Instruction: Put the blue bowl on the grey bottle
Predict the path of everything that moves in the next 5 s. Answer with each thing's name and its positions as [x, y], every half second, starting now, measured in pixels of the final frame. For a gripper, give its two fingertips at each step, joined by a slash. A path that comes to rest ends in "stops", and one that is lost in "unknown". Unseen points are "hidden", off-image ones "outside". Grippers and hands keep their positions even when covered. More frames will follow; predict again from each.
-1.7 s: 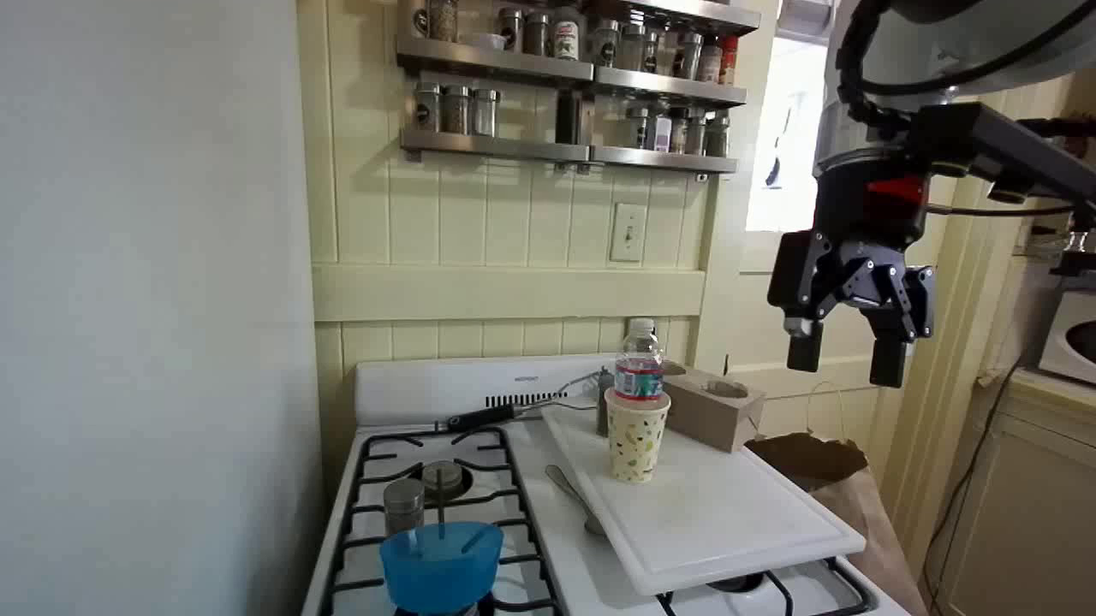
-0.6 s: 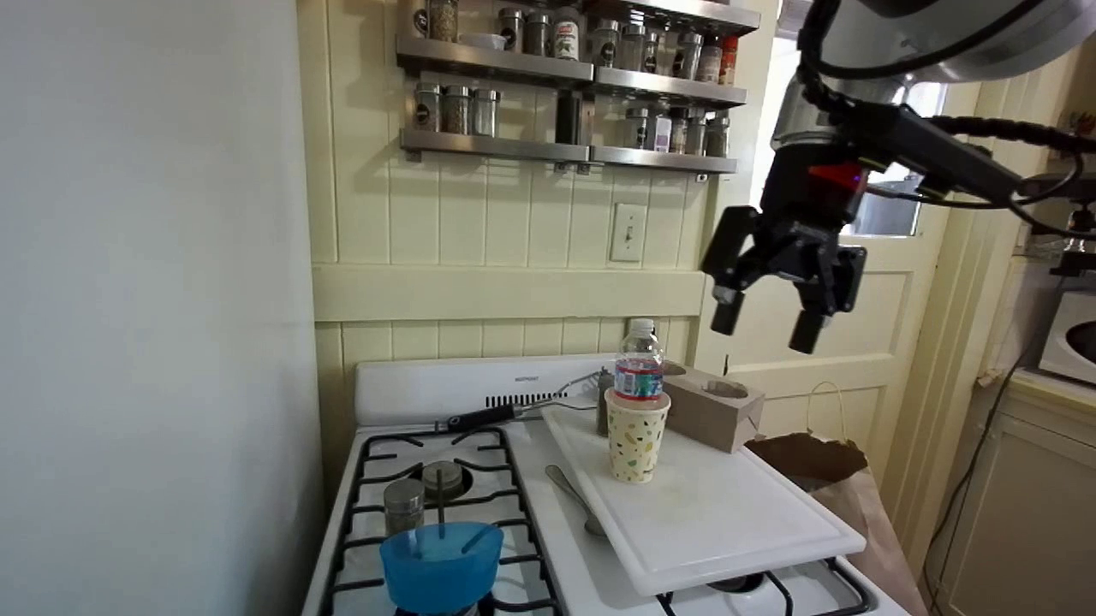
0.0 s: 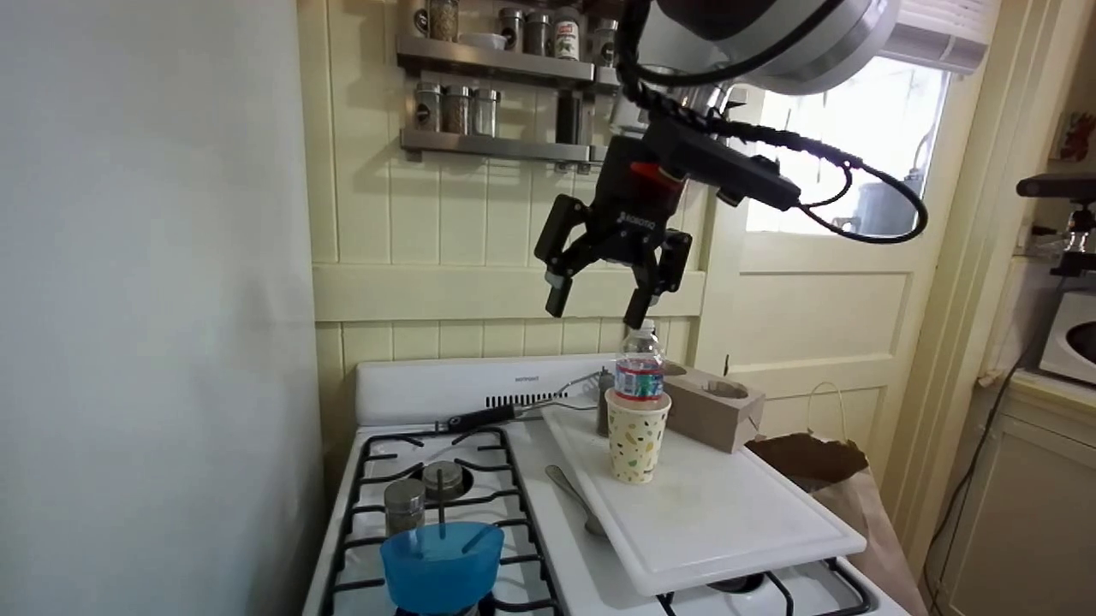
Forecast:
blue bowl: [440, 568] [440, 568] [427, 568] [414, 568] [389, 553] [449, 426] [507, 311] [562, 268] [663, 242] [683, 255] [696, 289]
gripper: [629, 326]/[558, 317] [604, 373]/[525, 355] [524, 521]/[439, 499] [478, 587]/[425, 572] [454, 563]/[450, 561] [486, 435]/[483, 434] [565, 326]/[562, 325] [598, 288]/[596, 286] [687, 255]/[686, 253] [709, 269]/[708, 268] [712, 289]/[711, 288]

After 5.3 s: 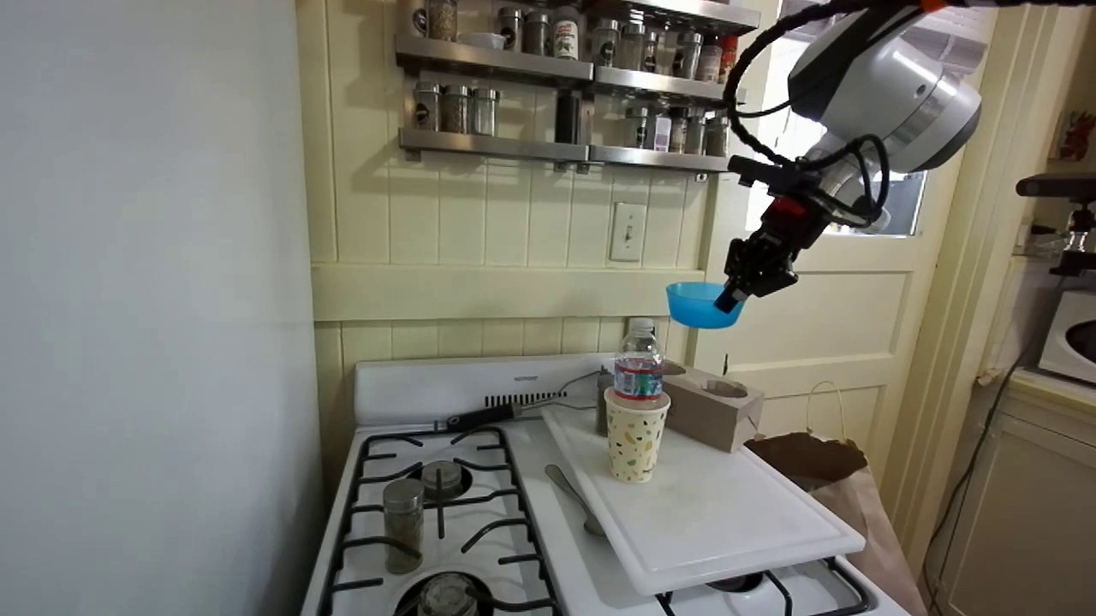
blue bowl: [704, 305] [690, 320] [656, 330] [617, 342] [603, 344] [607, 340] [611, 358] stops
gripper: [722, 312]/[721, 311] [706, 335]/[705, 334] [681, 342]/[680, 341] [640, 355]/[639, 354] [626, 357]/[625, 356] [634, 351]/[632, 349] [640, 368]/[638, 367] stops

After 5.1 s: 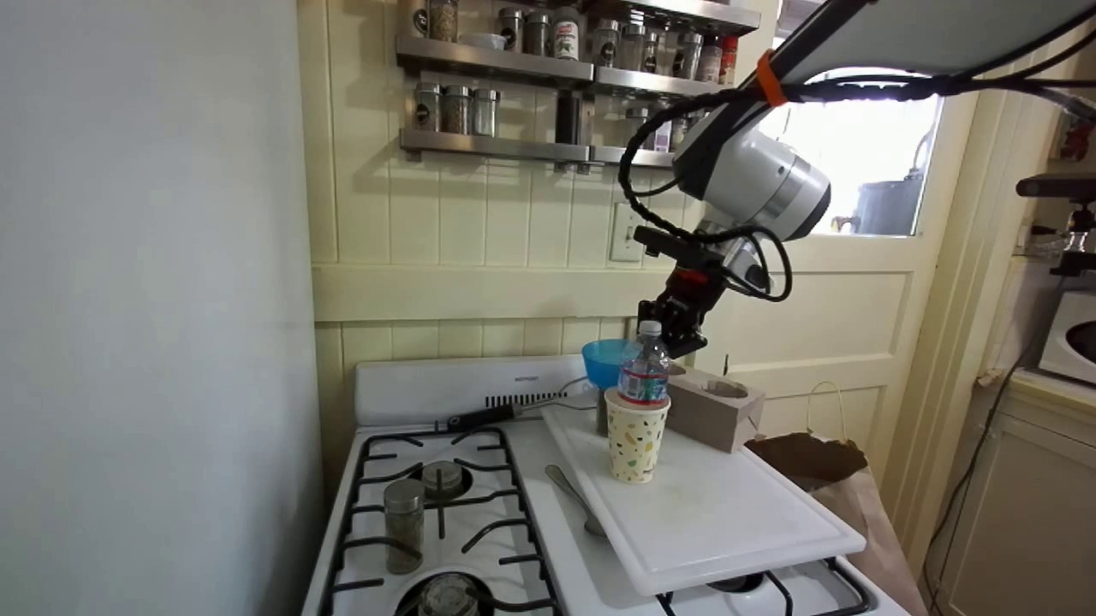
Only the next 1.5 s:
gripper: [640, 375]/[638, 374] [641, 375]/[633, 369] [654, 378]/[626, 355] [674, 330]/[642, 301]

